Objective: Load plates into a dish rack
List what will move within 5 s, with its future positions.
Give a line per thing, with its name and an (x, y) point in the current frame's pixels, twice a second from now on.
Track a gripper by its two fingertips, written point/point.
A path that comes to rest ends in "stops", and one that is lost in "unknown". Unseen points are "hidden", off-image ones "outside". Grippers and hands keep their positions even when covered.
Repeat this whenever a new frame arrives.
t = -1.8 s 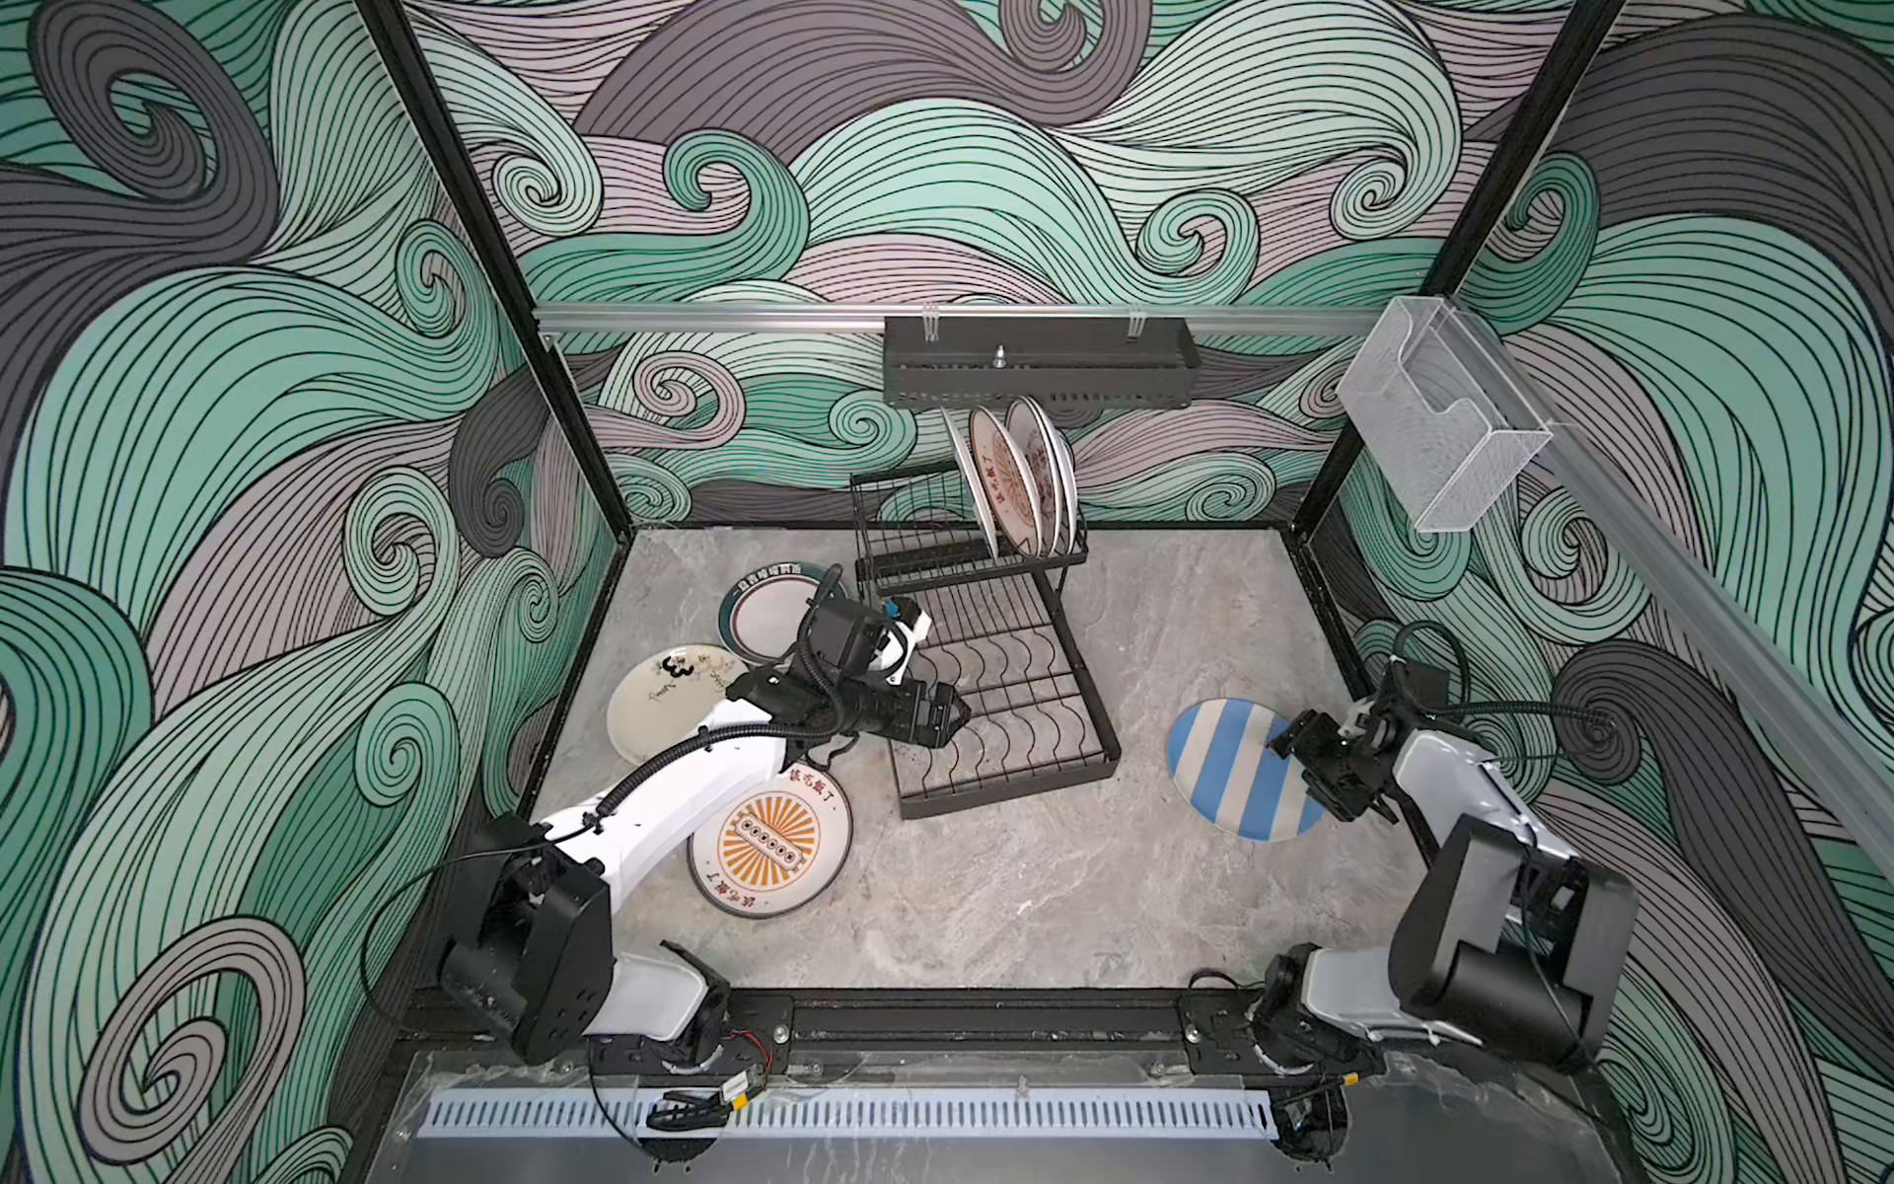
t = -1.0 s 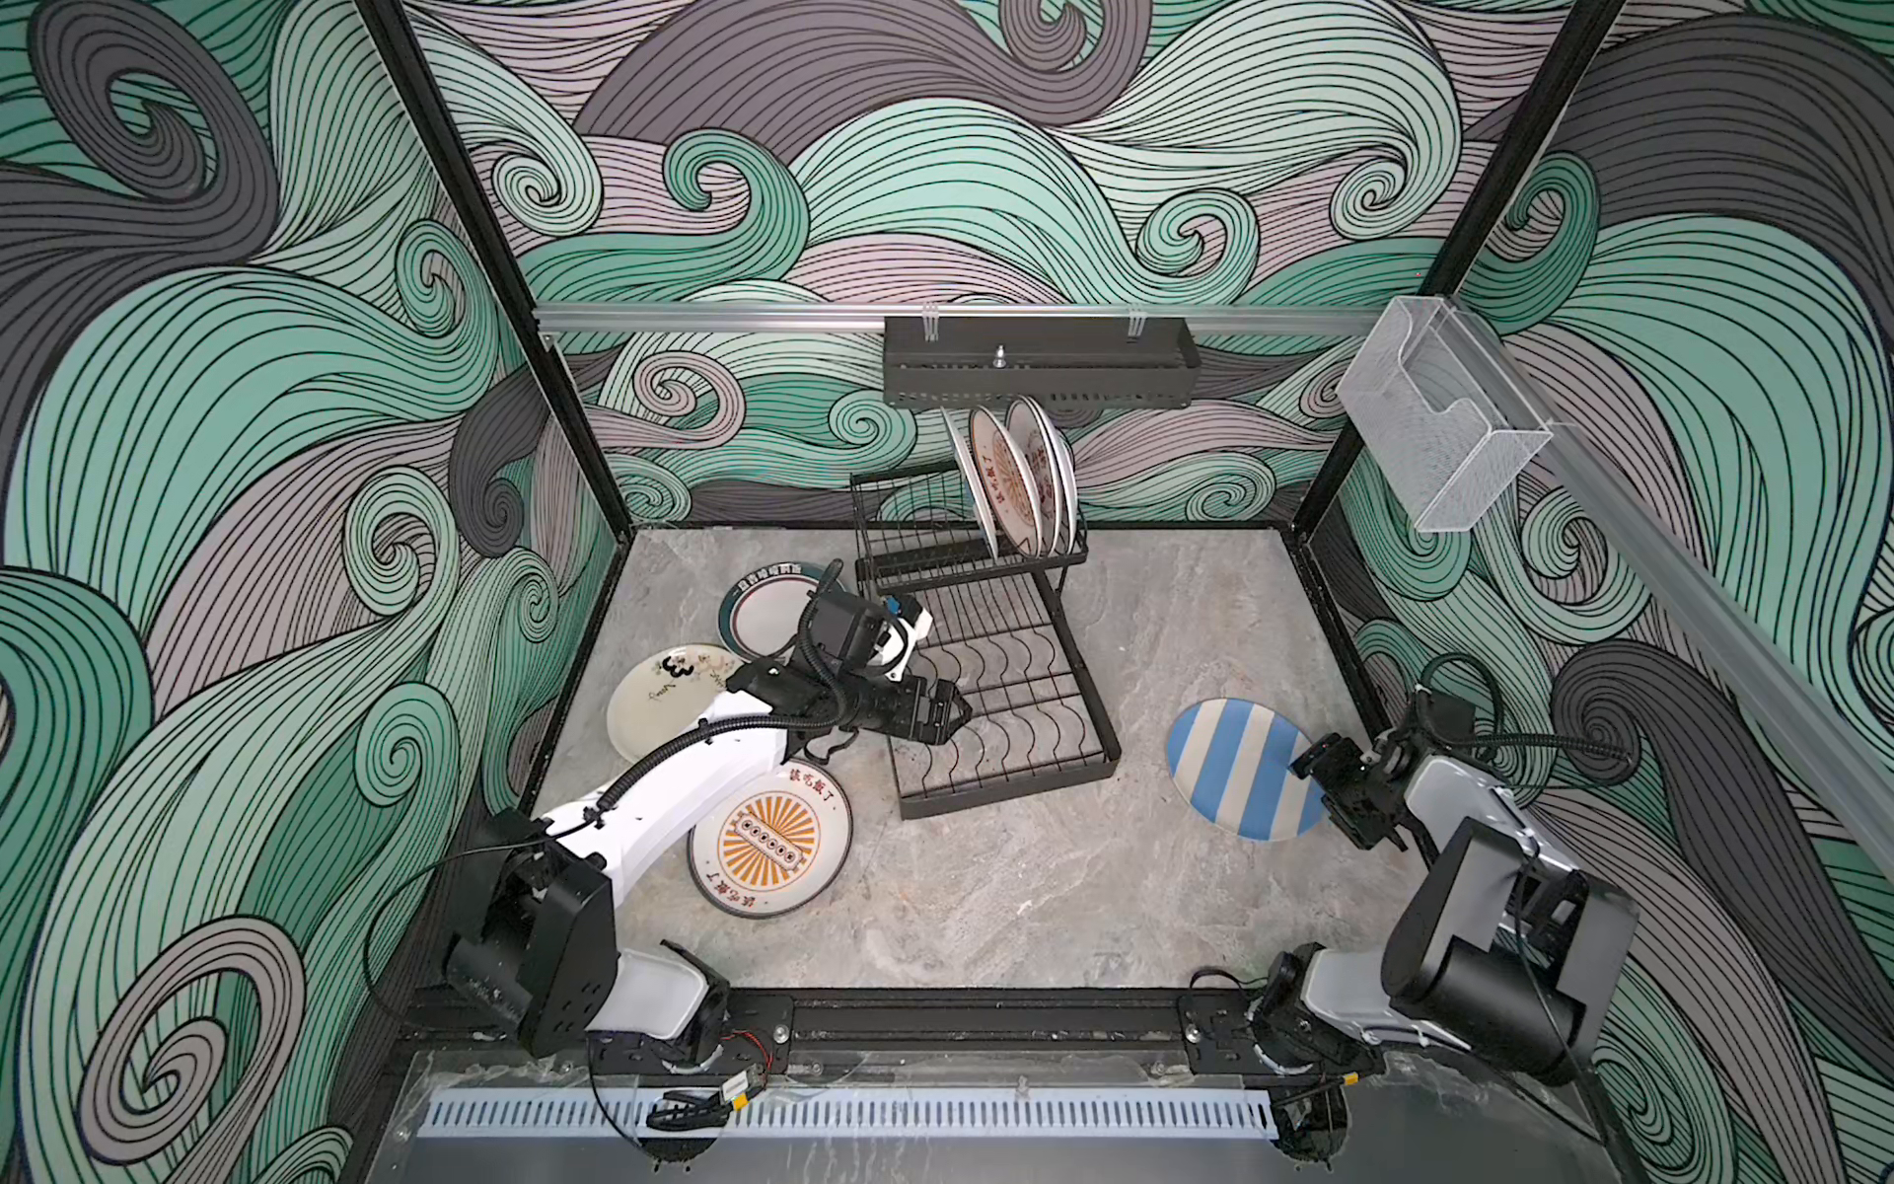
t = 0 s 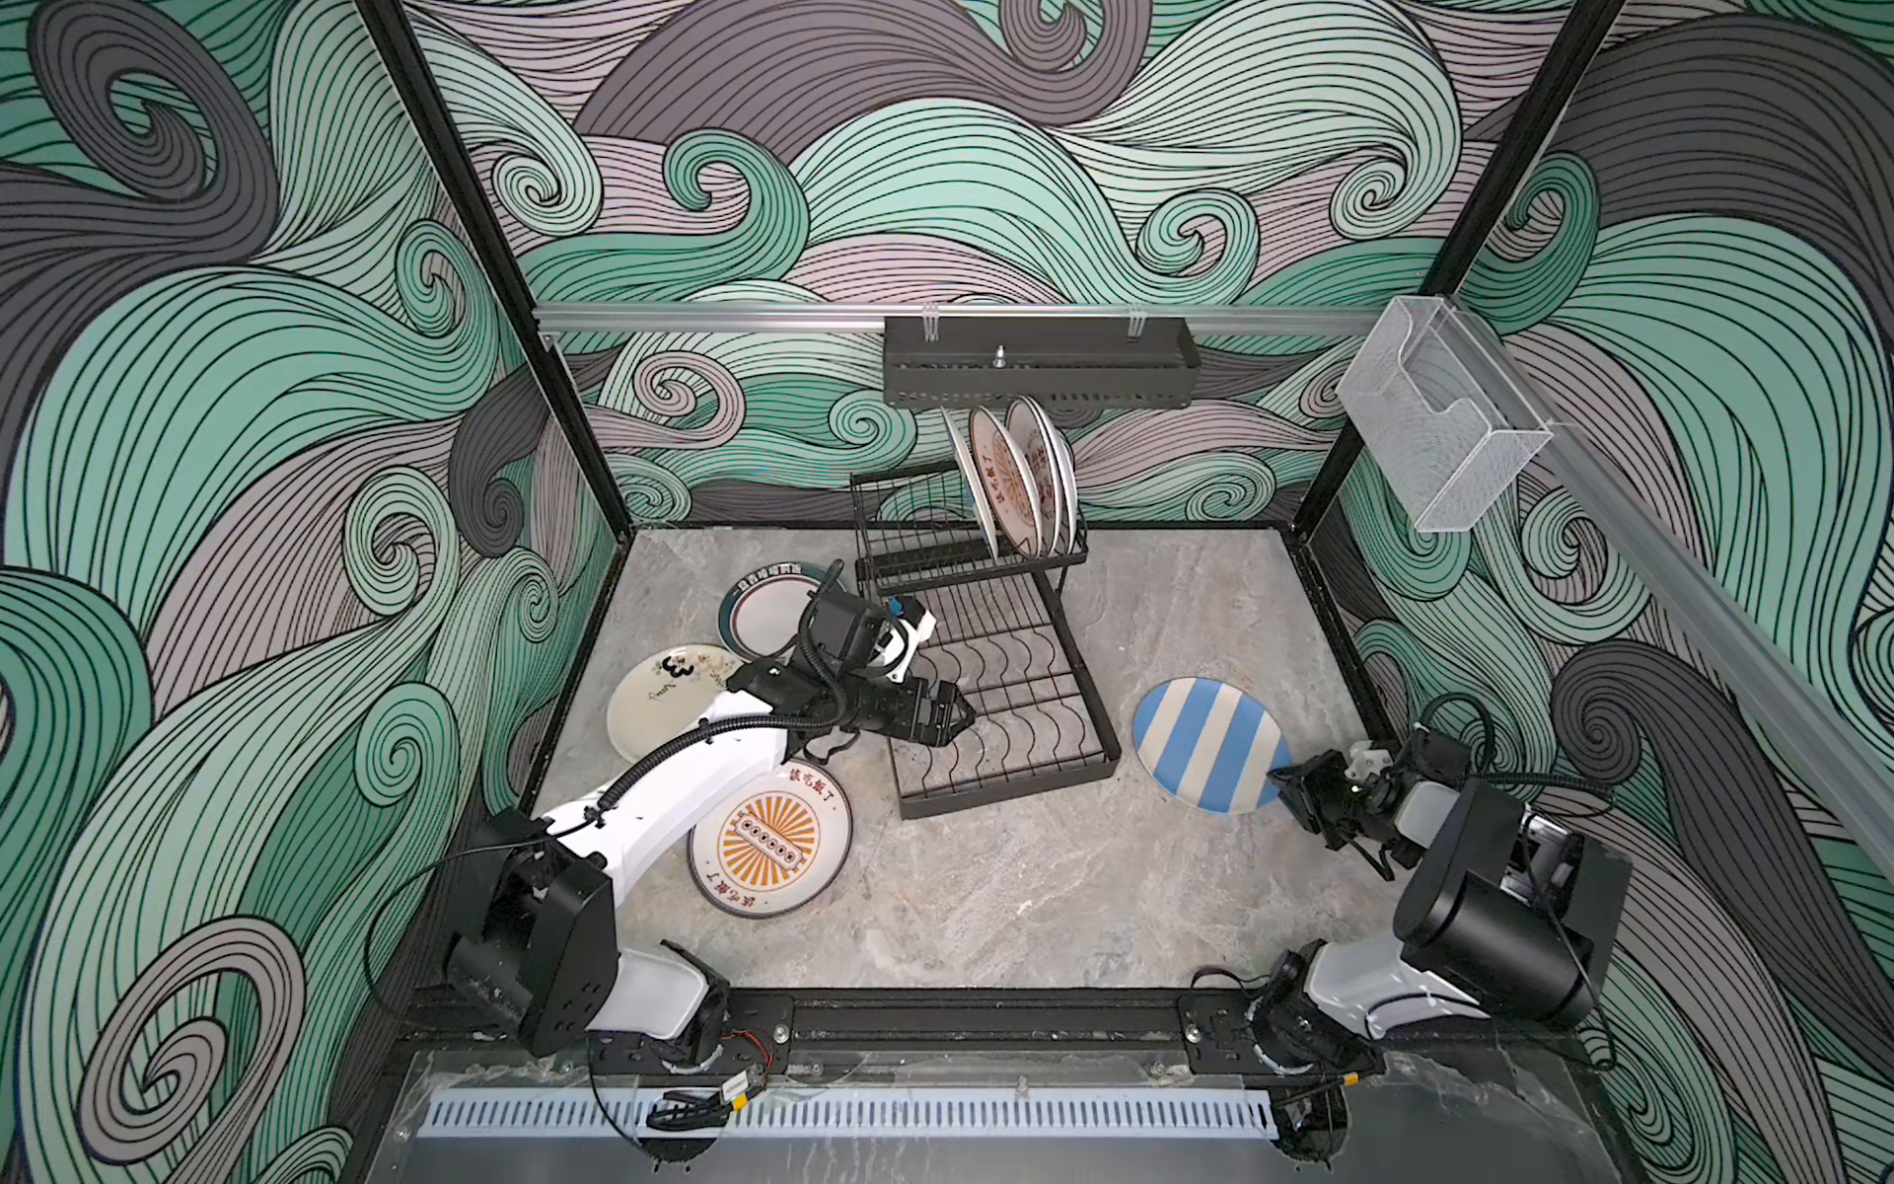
blue striped plate: (1210, 743) (1210, 727) (1225, 699) (1153, 721) (1107, 740) (1096, 750) (1094, 758) (1107, 747) (1129, 694) (1116, 625) (1040, 551)
robot's left gripper: (912, 704)/(973, 716) (913, 704)/(974, 717) (915, 704)/(975, 717) (916, 696)/(975, 704) (943, 722)/(999, 730) (1003, 724)/(1060, 738) (1018, 744)/(1075, 764) (1020, 749)/(1079, 771) (935, 704)/(998, 717) (869, 757)/(934, 759) (906, 765)/(966, 775)
robot's right gripper: (1269, 773)/(1275, 788) (1266, 775)/(1266, 776) (1286, 738)/(1286, 739) (1230, 720)/(1231, 721) (1179, 768)/(1180, 770) (1167, 777)/(1168, 778) (1161, 775)/(1164, 780) (1166, 769)/(1167, 770) (1203, 706)/(1204, 707) (1205, 628)/(1206, 628) (1088, 533)/(1090, 533)

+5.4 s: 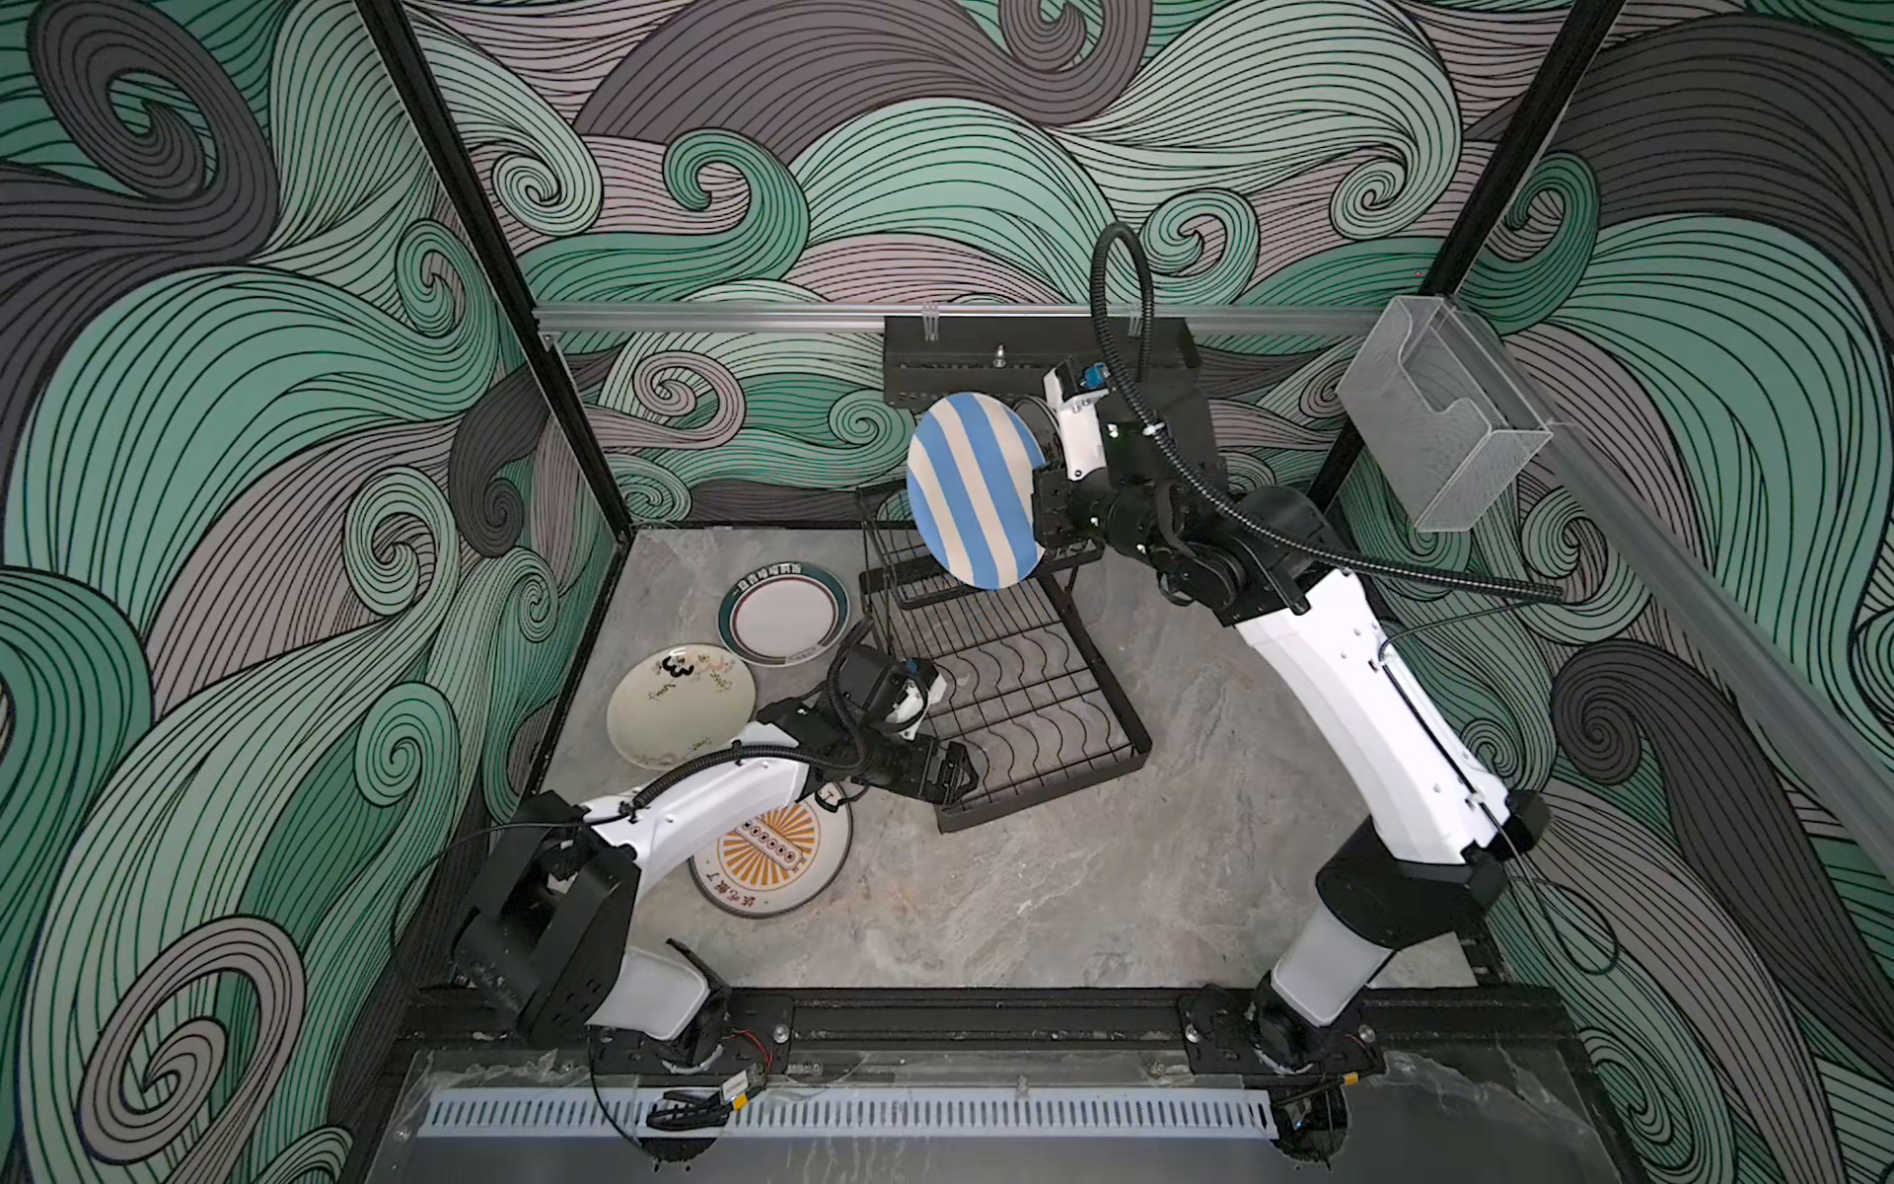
robot's left gripper: (914, 768)/(976, 782) (882, 748)/(947, 760) (876, 765)/(941, 775) (875, 764)/(939, 774) (870, 765)/(936, 774) (868, 766)/(934, 775) (855, 768)/(922, 775) (827, 758)/(897, 760) (737, 729)/(812, 708) (657, 808)/(725, 757) (660, 841)/(724, 784)
robot's right gripper: (1040, 475)/(1042, 474) (1020, 456)/(1022, 455) (1012, 452)/(1014, 451) (999, 466)/(1001, 464) (1011, 470)/(1014, 469) (1016, 469)/(1018, 468) (1010, 472)/(1026, 468) (996, 476)/(1044, 460) (1025, 539)/(1094, 507) (910, 775)/(948, 735) (829, 851)/(865, 809)

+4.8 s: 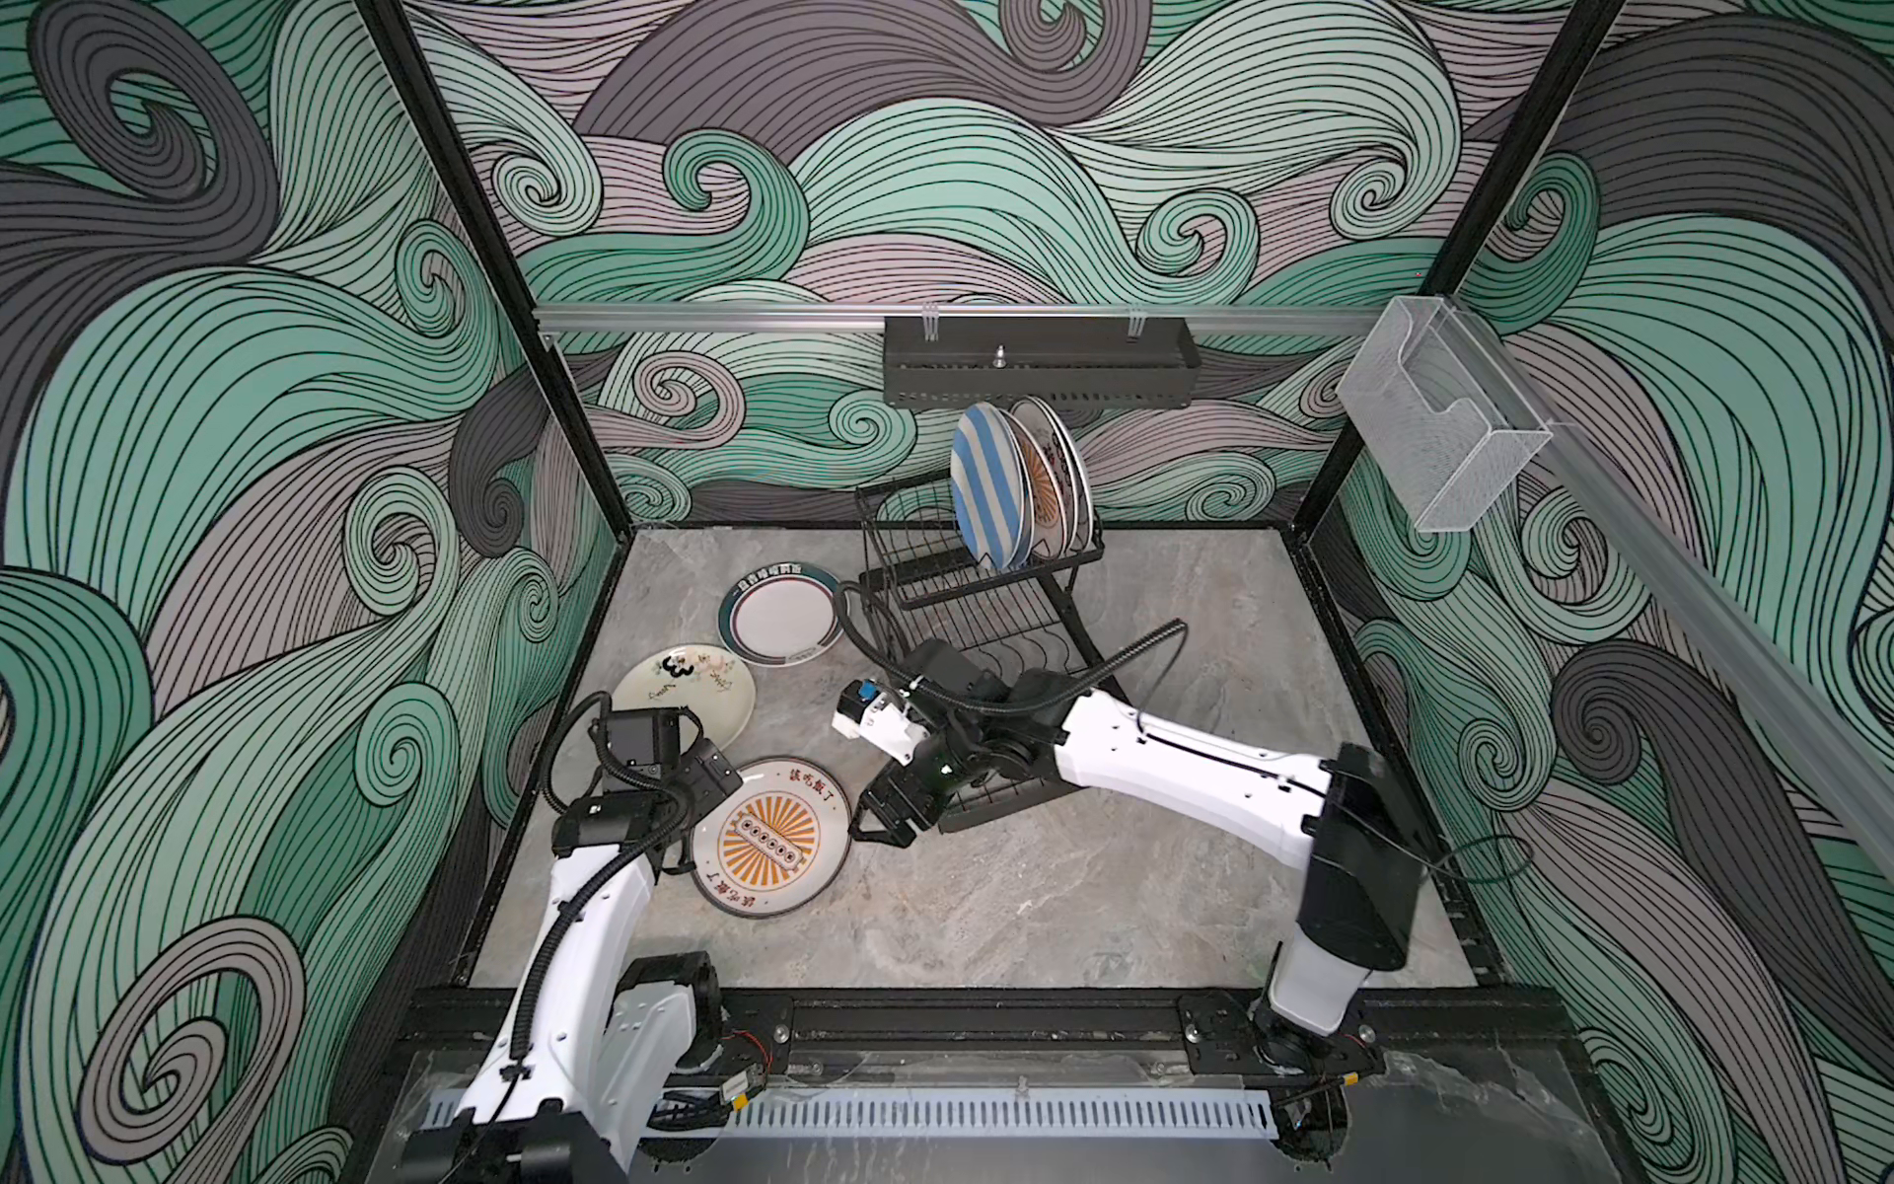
orange sunburst plate: (769, 838) (767, 838) (768, 838) (773, 838) (782, 840) (791, 826) (841, 764) (948, 630) (998, 515) (996, 485) (989, 475)
robot's left gripper: (651, 826)/(716, 770) (662, 842)/(725, 785) (673, 847)/(734, 790) (686, 838)/(744, 782) (703, 841)/(759, 786) (702, 819)/(759, 765) (681, 755)/(742, 708) (687, 752)/(747, 709) (702, 747)/(761, 707) (728, 739)/(783, 700) (764, 769)/(816, 729)
robot's right gripper: (855, 834)/(890, 789) (824, 862)/(860, 823) (824, 827)/(859, 805) (814, 823)/(839, 811) (825, 818)/(839, 813) (838, 783)/(840, 782) (884, 729)/(887, 728) (1027, 601)/(1030, 600) (1062, 496)/(1066, 495) (1066, 462)/(1070, 461) (1028, 455)/(1033, 453)

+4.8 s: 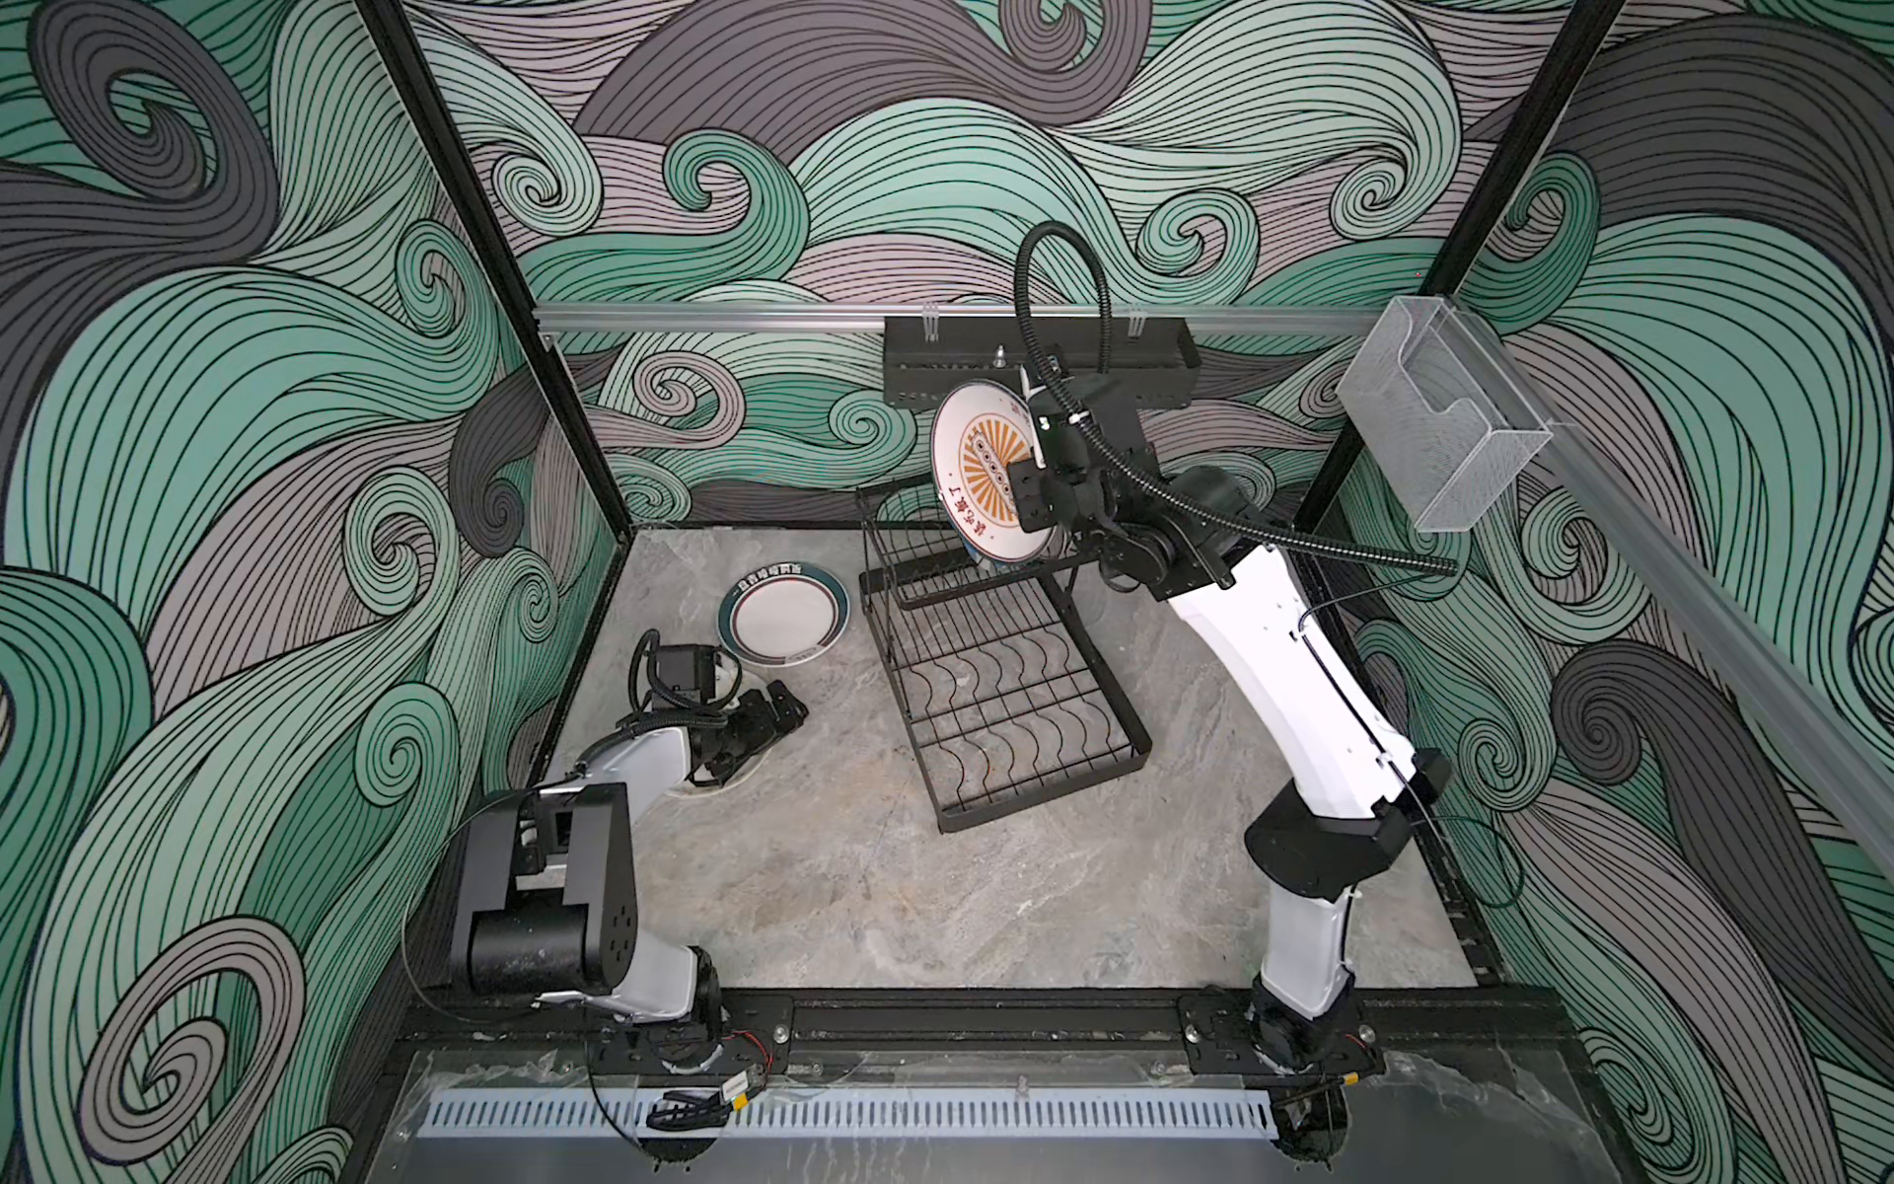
robot's left gripper: (755, 751)/(807, 712) (773, 760)/(825, 720) (789, 749)/(845, 718) (795, 752)/(851, 723) (798, 755)/(854, 727) (801, 756)/(857, 729) (800, 760)/(857, 733) (852, 769)/(906, 755) (927, 799)/(980, 808) (963, 810)/(1015, 829) (971, 812)/(1024, 836)
robot's right gripper: (1045, 456)/(1050, 454) (1035, 454)/(1040, 453) (1018, 468)/(1023, 467) (1008, 475)/(1012, 474) (1013, 472)/(1018, 472) (1003, 476)/(1007, 475) (999, 482)/(1002, 481) (1007, 477)/(1010, 476) (1020, 470)/(1023, 469) (1023, 472)/(1027, 471) (1009, 462)/(1013, 461)

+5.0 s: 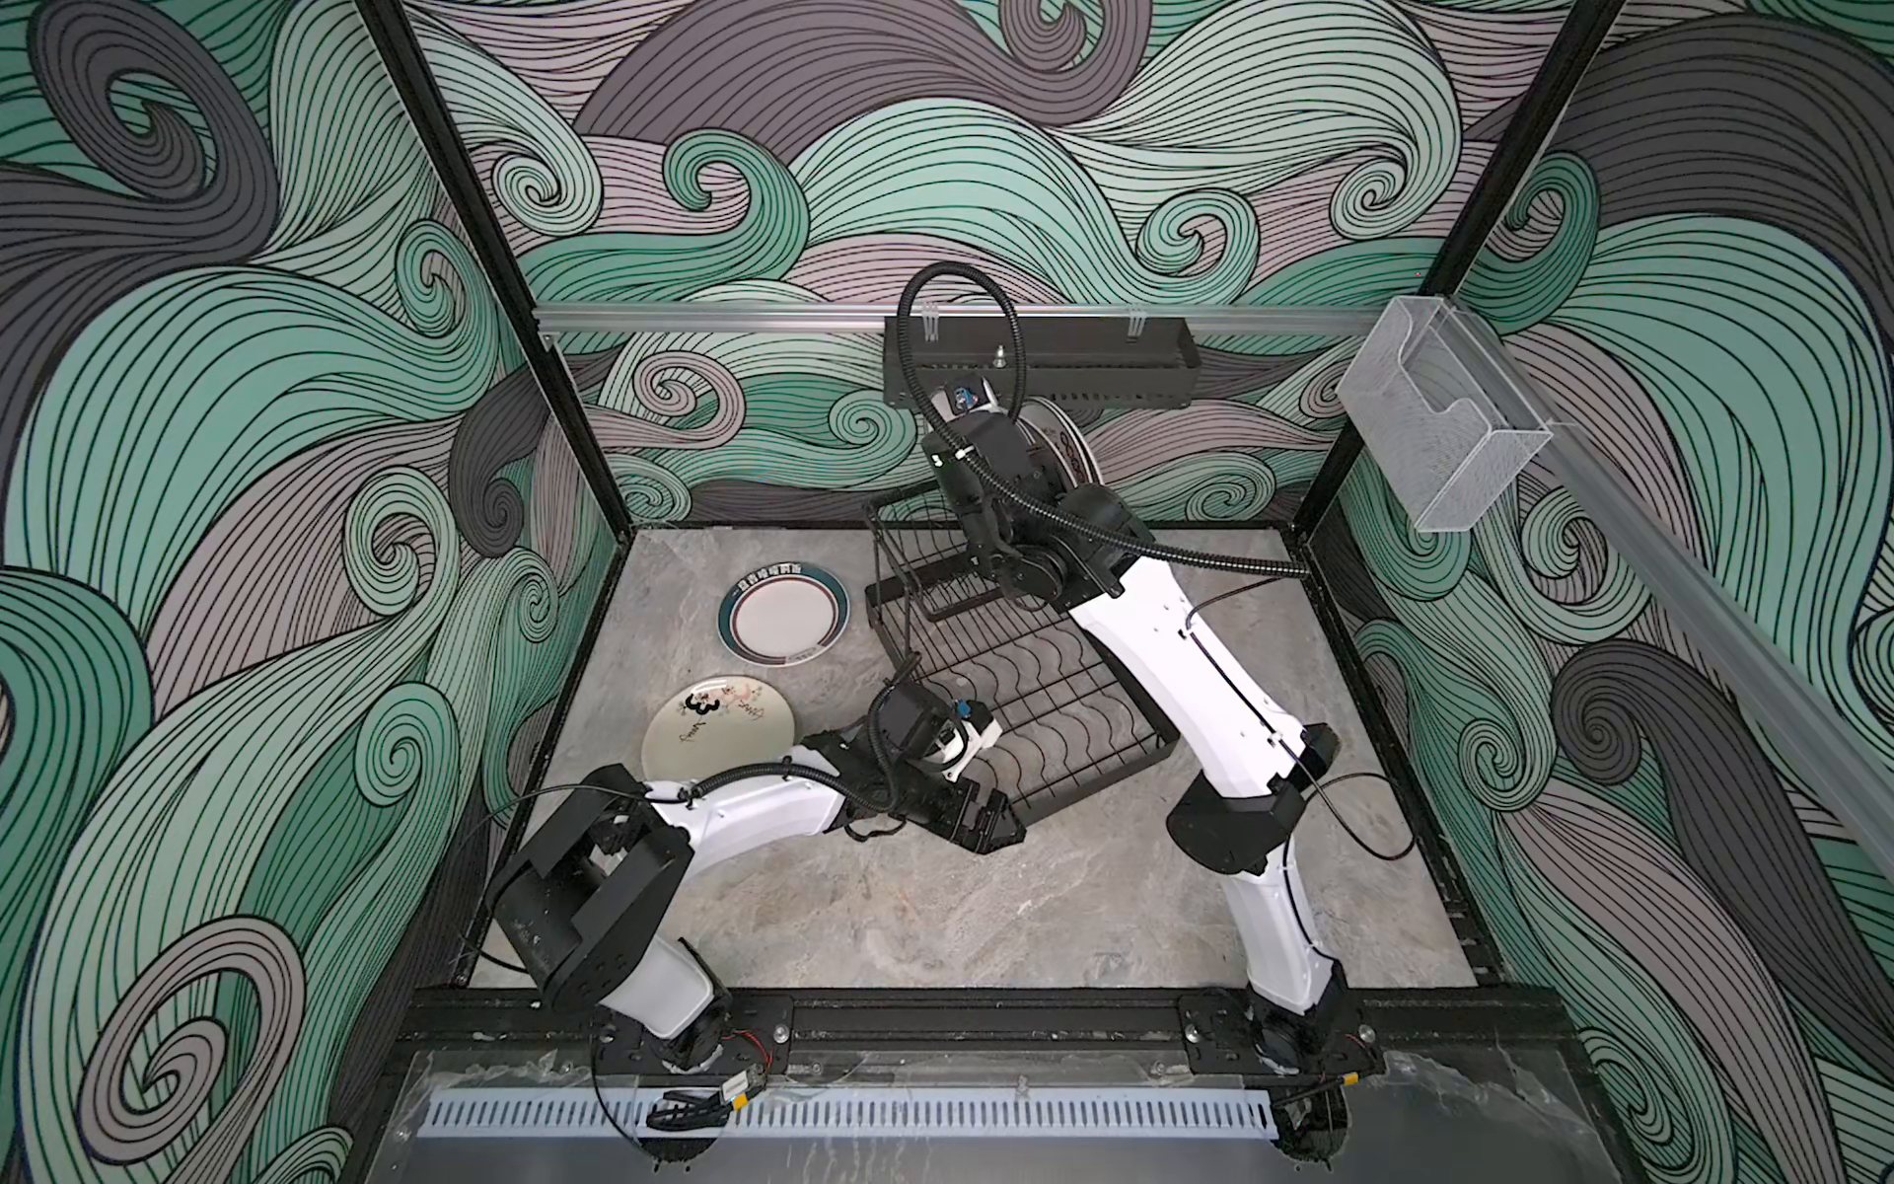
robot's left gripper: (971, 813)/(1024, 836) (967, 800)/(1020, 830) (939, 805)/(994, 838) (920, 814)/(978, 846) (919, 815)/(977, 847) (917, 816)/(975, 848) (902, 815)/(963, 846) (837, 761)/(907, 774) (713, 724)/(788, 702) (618, 752)/(685, 702) (603, 758)/(662, 702)
robot's right gripper: (1012, 464)/(1016, 462) (1000, 462)/(1003, 461) (1002, 476)/(1006, 474) (1018, 463)/(1022, 461) (1019, 475)/(1023, 474) (1023, 475)/(1026, 473) (1014, 482)/(1018, 481) (989, 496)/(1034, 477) (992, 557)/(1040, 532) (824, 783)/(863, 754) (761, 777)/(803, 757)

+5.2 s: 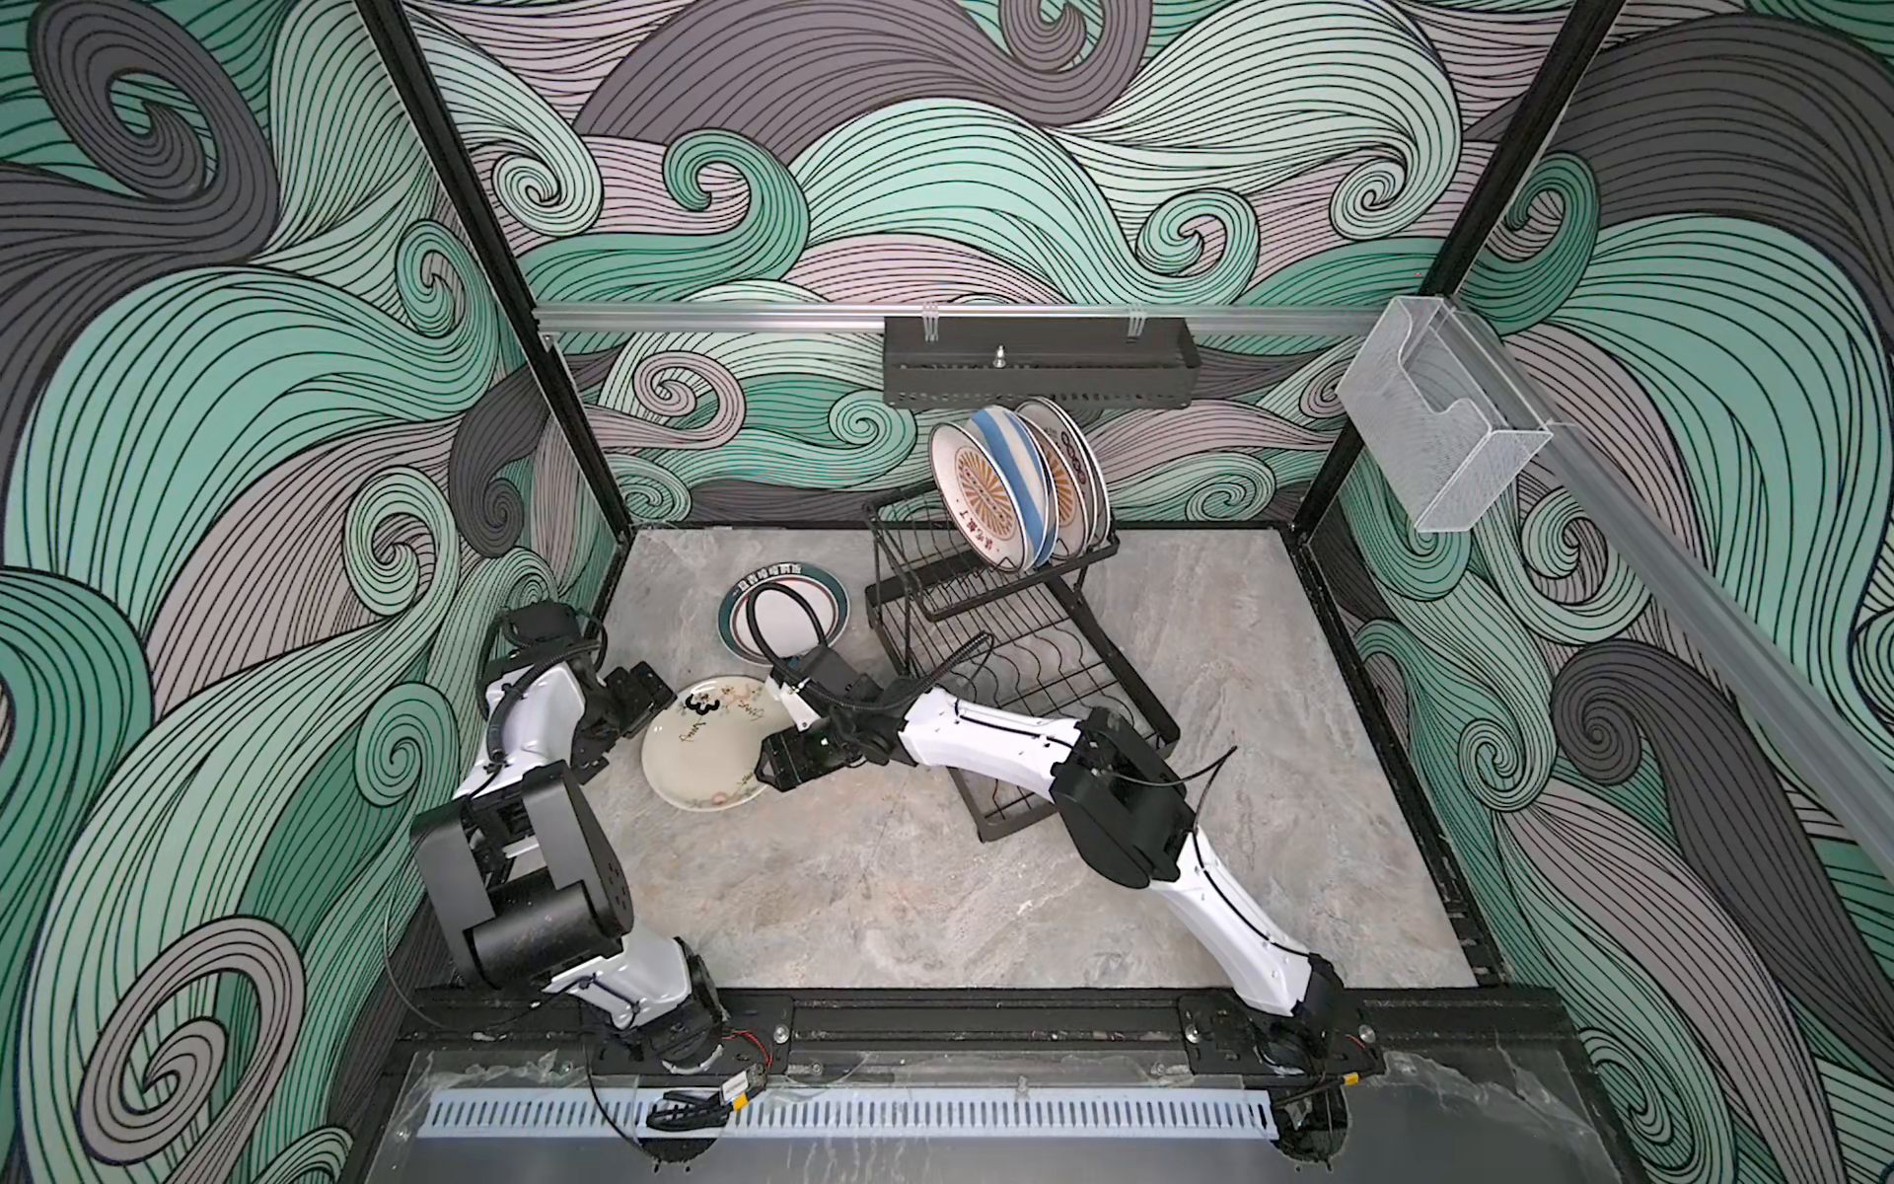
cream floral plate: (719, 743) (716, 743) (714, 749) (752, 750) (817, 746) (903, 669) (985, 571) (968, 527) (974, 490) stops
robot's left gripper: (606, 761)/(665, 705) (625, 755)/(679, 699) (632, 749)/(683, 692) (634, 724)/(684, 667) (640, 695)/(688, 641) (671, 682)/(722, 635) (747, 711)/(799, 674) (767, 762)/(822, 728) (784, 757)/(838, 728) stops
robot's right gripper: (759, 773)/(800, 756) (767, 737)/(797, 731) (772, 735)/(785, 734) (797, 731)/(800, 731) (860, 699)/(863, 698) (954, 622)/(957, 620) (1039, 520)/(1043, 518) (1004, 464)/(1008, 463) (1010, 427)/(1013, 425) (992, 407)/(995, 405) (980, 412)/(983, 409)

